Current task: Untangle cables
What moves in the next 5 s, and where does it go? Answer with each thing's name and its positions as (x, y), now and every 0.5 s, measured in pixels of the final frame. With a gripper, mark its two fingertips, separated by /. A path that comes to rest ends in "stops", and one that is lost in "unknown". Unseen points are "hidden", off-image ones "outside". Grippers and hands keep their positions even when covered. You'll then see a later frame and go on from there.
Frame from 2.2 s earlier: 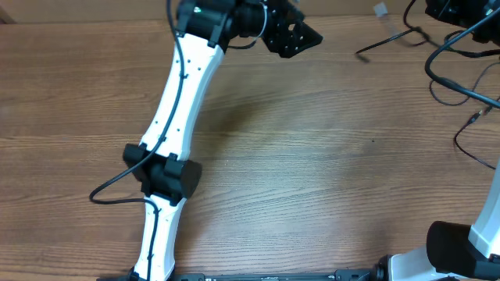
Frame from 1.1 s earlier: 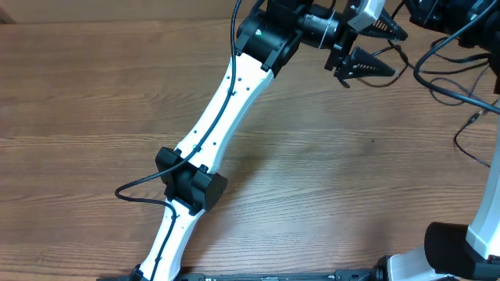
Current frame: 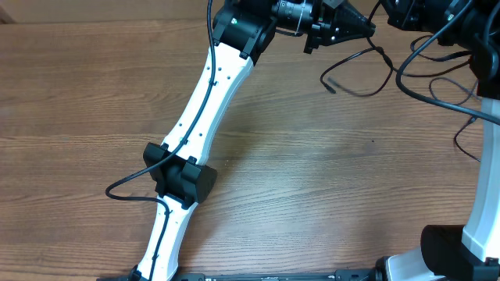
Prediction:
black cable with plugs: (392, 58) (366, 55) (347, 43) (340, 37) (320, 33) (240, 36) (244, 45) (270, 74) (277, 76) (322, 56) (392, 22)
robot's left gripper: (371, 29)/(371, 29) (353, 15)/(353, 15) outside outside outside outside outside (312, 0)/(312, 0) outside outside outside/(316, 0)
robot's right gripper: outside outside (381, 3)/(422, 19) (362, 2)/(399, 17) outside/(398, 12) (360, 23)/(391, 38) (388, 37)/(411, 47) (359, 3)/outside (318, 15)/outside outside outside

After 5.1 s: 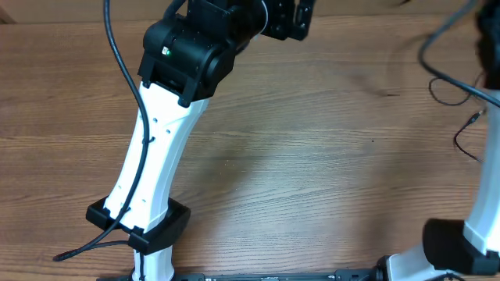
black cable with plugs: (406, 16) (434, 93) (461, 170) (491, 164) (478, 174) (471, 183) (467, 190) (462, 198) (465, 196) stops
robot's left gripper: outside outside/(295, 0) (244, 1)/(294, 13) (261, 16)/(305, 27) (265, 20)/(308, 33) (265, 20)/(308, 33) (265, 17)/(309, 31) (264, 20)/(307, 34) (262, 26)/(305, 41) (261, 35)/(303, 50) (261, 36)/(303, 50)
robot's right gripper: outside outside outside outside outside outside outside outside (409, 44)/(491, 2) (403, 141)/(469, 133) (370, 146)/(416, 133)

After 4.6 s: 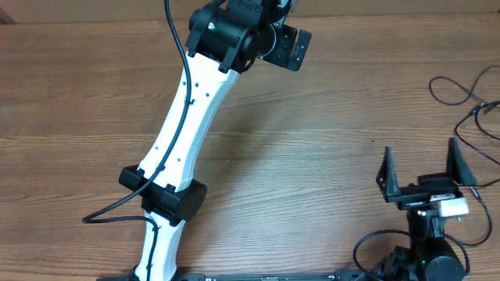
robot's left gripper: (261, 36)/(303, 50) (261, 36)/(303, 50) (262, 35)/(304, 49) (260, 38)/(302, 53) (250, 35)/(293, 46) (132, 4)/(194, 12) (125, 71)/(183, 80) (124, 144)/(172, 146) (118, 163)/(162, 157) (119, 168)/(162, 164) (125, 166)/(169, 165)
robot's right gripper: (393, 147)/(452, 138) (364, 148)/(406, 138) (354, 165)/(389, 162) stops

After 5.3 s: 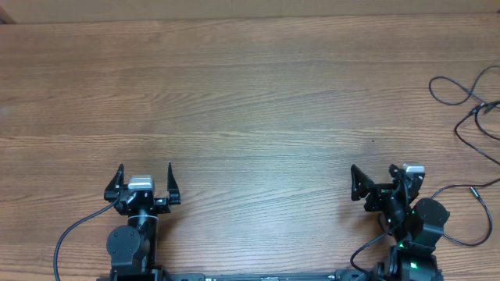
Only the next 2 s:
robot's right gripper: (354, 167)/(389, 165) (347, 164)/(385, 154) (344, 165)/(383, 153) (353, 160)/(393, 154) (354, 160)/(394, 154)

